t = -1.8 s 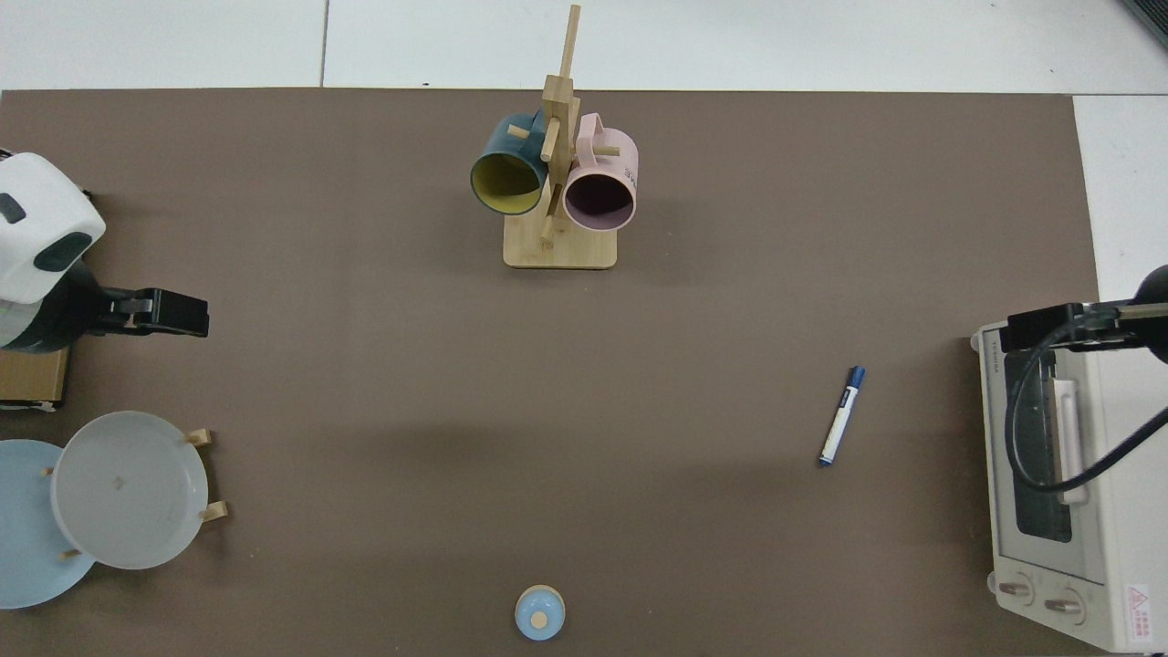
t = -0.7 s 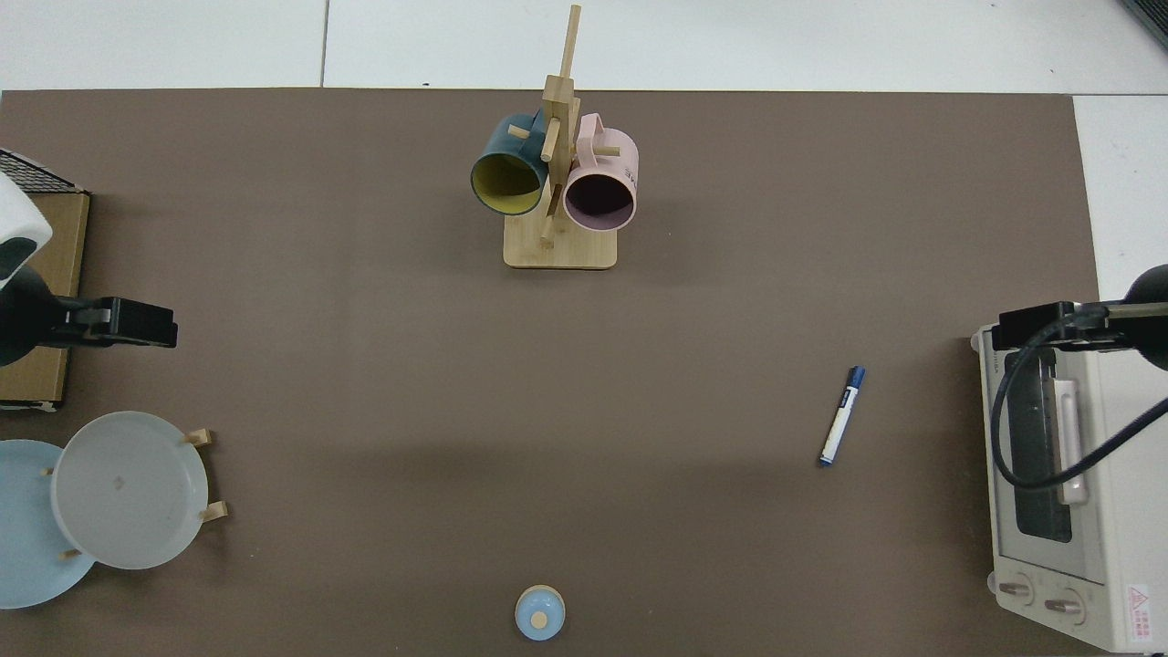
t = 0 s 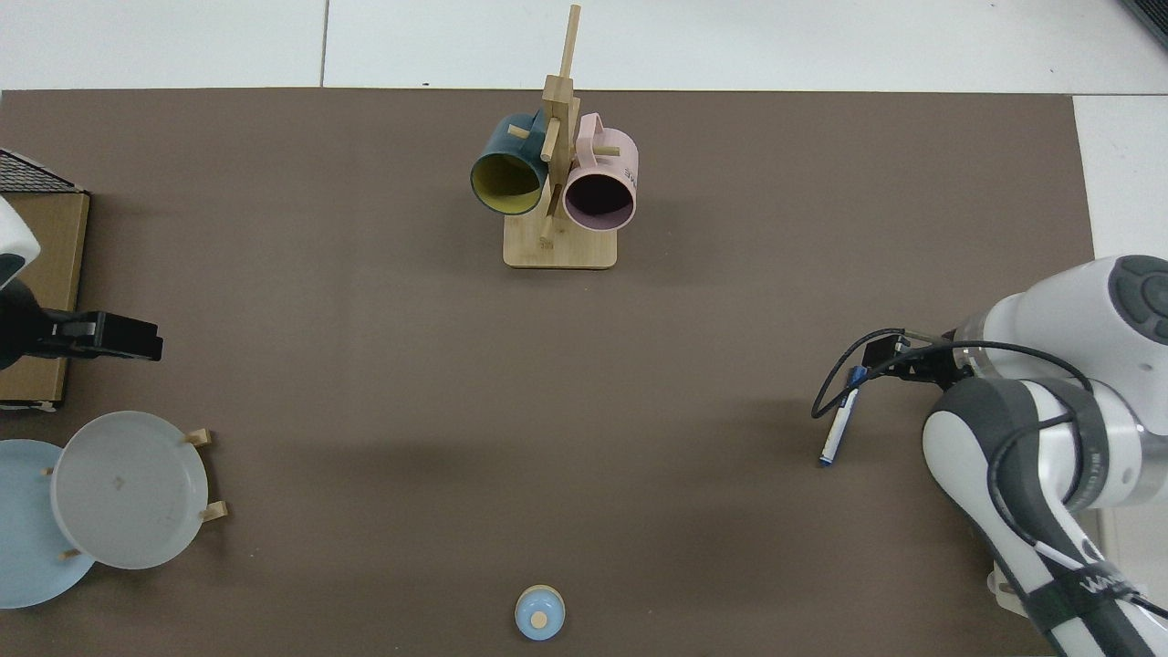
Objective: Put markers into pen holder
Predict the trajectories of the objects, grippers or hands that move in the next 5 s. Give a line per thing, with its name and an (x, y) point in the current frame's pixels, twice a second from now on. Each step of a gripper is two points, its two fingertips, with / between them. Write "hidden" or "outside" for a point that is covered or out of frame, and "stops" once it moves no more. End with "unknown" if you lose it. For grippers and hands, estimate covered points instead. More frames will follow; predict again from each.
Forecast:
white marker with blue cap: (841, 416) (841, 416) (841, 416) (841, 416) (829, 408) (775, 382) (644, 391) (536, 372) (458, 364) (429, 374) (418, 380)
robot's left gripper: (154, 349)/(57, 348) (167, 362)/(76, 350) (169, 365)/(79, 351) (168, 368)/(80, 348) (140, 368)/(65, 320) (125, 379)/(81, 302) (153, 385)/(127, 299) (239, 393)/(225, 302) (312, 410)/(308, 318) (338, 415)/(337, 323) (352, 406)/(350, 340)
robot's right gripper: (944, 397)/(873, 373) (905, 400)/(844, 370) (885, 403)/(828, 373) (867, 394)/(837, 378) (853, 386)/(843, 380) (803, 358)/(793, 349) (679, 375)/(670, 363) (569, 368)/(565, 354) (499, 377)/(498, 361) (465, 386)/(464, 369) (460, 391)/(459, 374)

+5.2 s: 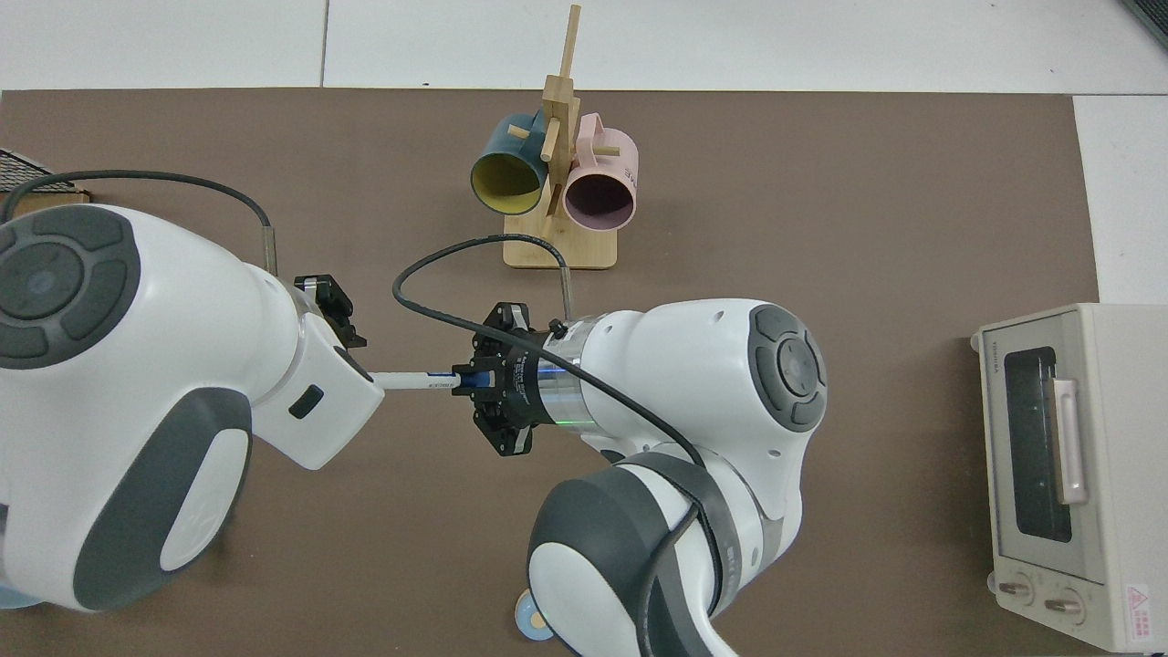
white marker with blue cap: (418, 380) (418, 370) (418, 365) (405, 361) (316, 353) (152, 338) hidden hidden hidden hidden hidden
robot's left gripper: (358, 402)/(356, 346) (361, 380)/(360, 344) (362, 369)/(362, 361) (353, 366)/(353, 358) (279, 361)/(278, 353) (94, 358)/(92, 351) outside outside outside outside outside
robot's right gripper: (460, 390)/(459, 374) (460, 381)/(460, 365) (460, 377)/(461, 361) (455, 414)/(455, 349) (505, 423)/(494, 338) (679, 399)/(625, 339) (905, 379)/(824, 340) (1072, 380)/(979, 372) (1113, 348)/(1012, 350) (1110, 357)/(1009, 358) (1107, 356)/(1006, 358)

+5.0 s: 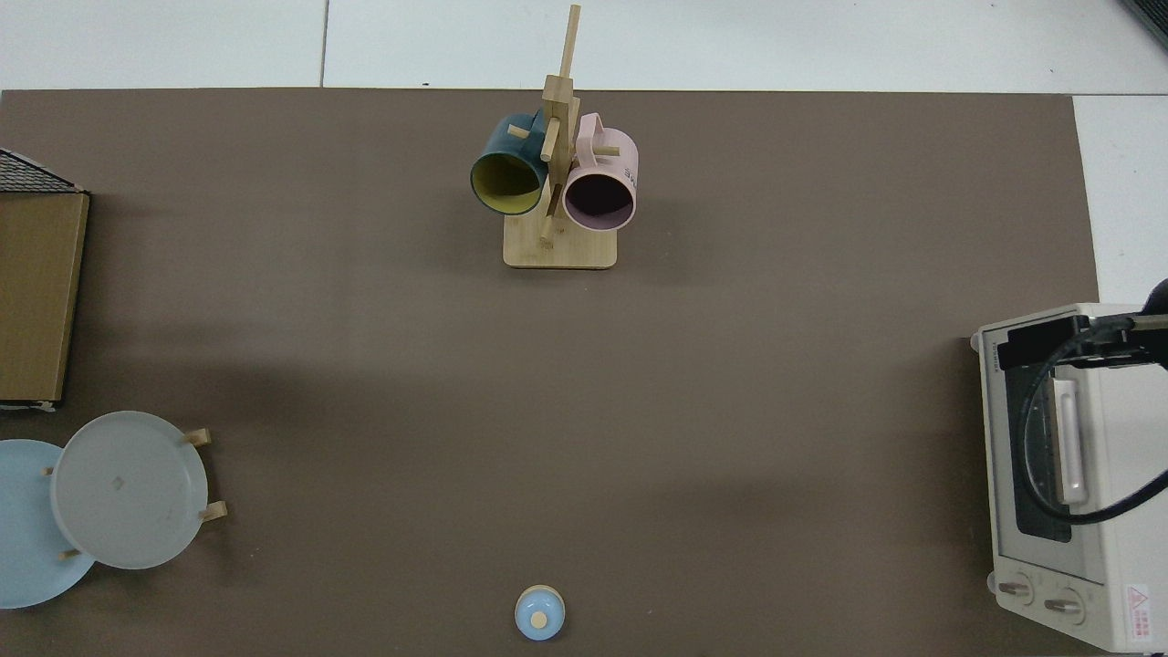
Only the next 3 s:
robot's left gripper: outside outside outside (36, 269)/(26, 183) (78, 270)/(58, 187) (139, 331)/(71, 292) (191, 335)/(106, 327)

